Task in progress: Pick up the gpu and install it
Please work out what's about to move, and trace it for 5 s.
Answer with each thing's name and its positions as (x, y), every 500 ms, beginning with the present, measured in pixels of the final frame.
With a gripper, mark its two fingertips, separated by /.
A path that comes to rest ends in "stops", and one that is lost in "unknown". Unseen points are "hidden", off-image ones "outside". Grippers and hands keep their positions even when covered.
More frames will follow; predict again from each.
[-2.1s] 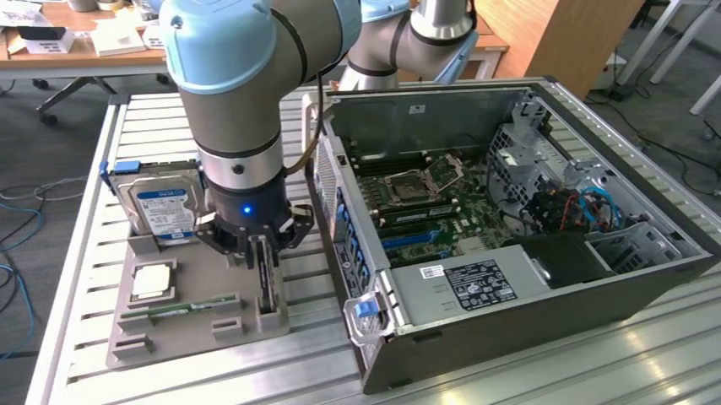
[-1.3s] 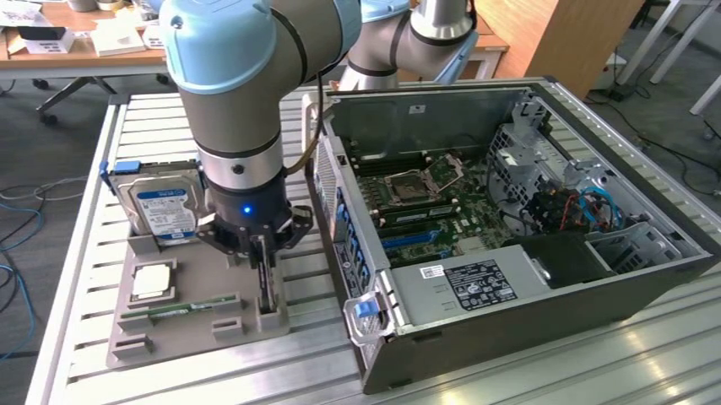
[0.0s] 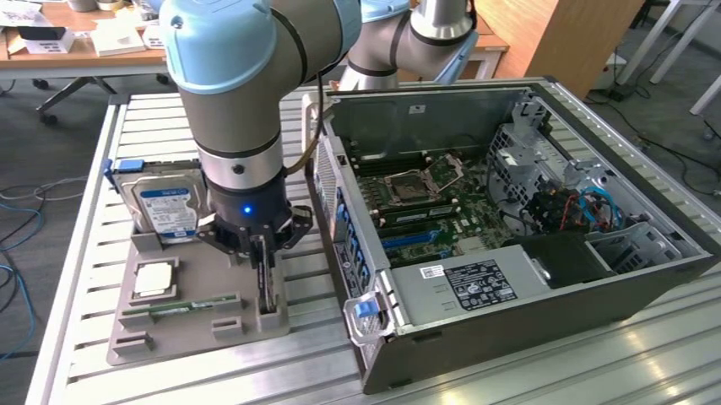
graphics card: (265, 272) (265, 272) (264, 268) (264, 263) (262, 255) (260, 246) (259, 237) (257, 225) (256, 213) (255, 201) (253, 185)
gripper: (272, 262)/(259, 263) (272, 262)/(259, 264) (271, 259)/(258, 261) (270, 253)/(257, 255) (269, 245)/(256, 247) (269, 238)/(254, 240) (267, 229)/(253, 231) (266, 220)/(251, 221) (265, 209)/(249, 211) (263, 197)/(247, 199) (261, 184)/(245, 185)

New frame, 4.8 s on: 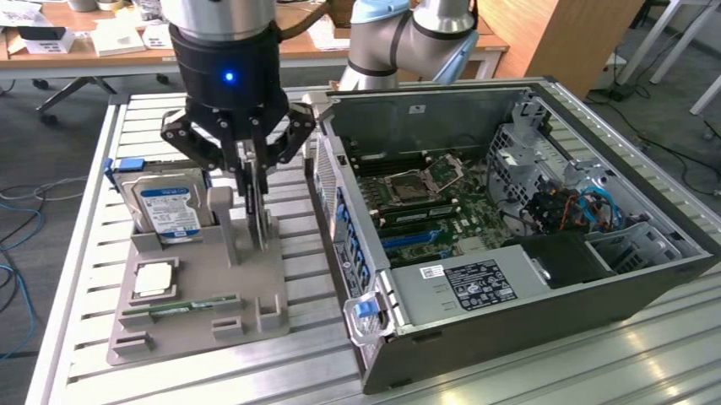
graphics card: (254, 191) (251, 177) (249, 164) (247, 152) (246, 146) (247, 145) (254, 145) (265, 144) (283, 142) (300, 140) (320, 139)
gripper: (262, 189)/(246, 191) (261, 175)/(244, 176) (259, 159)/(241, 161) (257, 148)/(239, 150) (257, 144)/(238, 145) (257, 144)/(238, 145) (263, 143)/(245, 145) (273, 142)/(255, 144) (289, 140)/(271, 142) (307, 139)/(290, 140) (325, 136)/(308, 138)

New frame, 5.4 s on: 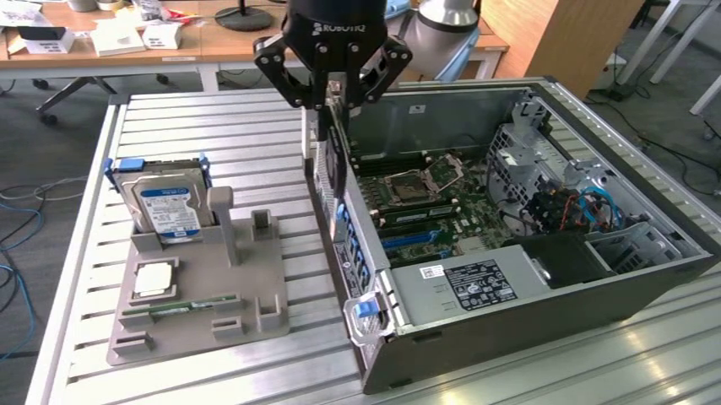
graphics card: (336, 137) (355, 135) (376, 133) (397, 130) (413, 128) (429, 127) (439, 126) (440, 125) (440, 125) (448, 124) (456, 123)
gripper: (340, 135)/(323, 136) (358, 133)/(342, 134) (377, 130)/(361, 131) (395, 128)/(380, 129) (414, 125)/(400, 126) (431, 123)/(416, 124) (439, 122)/(425, 123) (439, 122)/(425, 123) (439, 122)/(425, 123) (443, 122)/(429, 122) (454, 121)/(440, 122)

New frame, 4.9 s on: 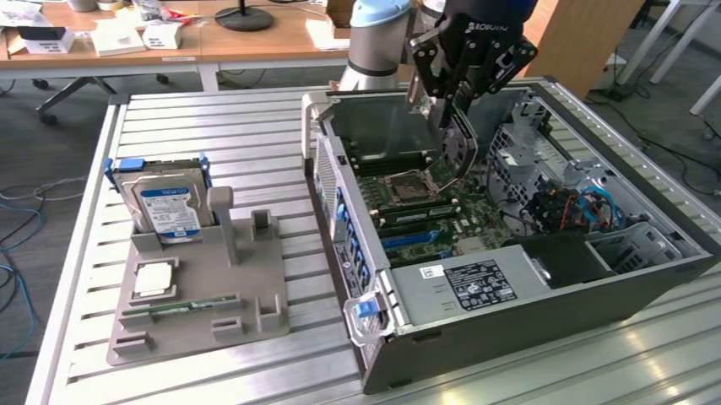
graphics card: (454, 124) (464, 122) (477, 121) (491, 119) (504, 118) (517, 117) (527, 116) (537, 116) (547, 115) stops
gripper: (451, 121)/(438, 122) (463, 120)/(450, 121) (478, 120)/(465, 121) (494, 119)/(481, 120) (508, 119)/(496, 120) (520, 119)/(509, 120) (532, 118)/(521, 119) (543, 118)/(532, 119) (553, 117)/(542, 118) stops

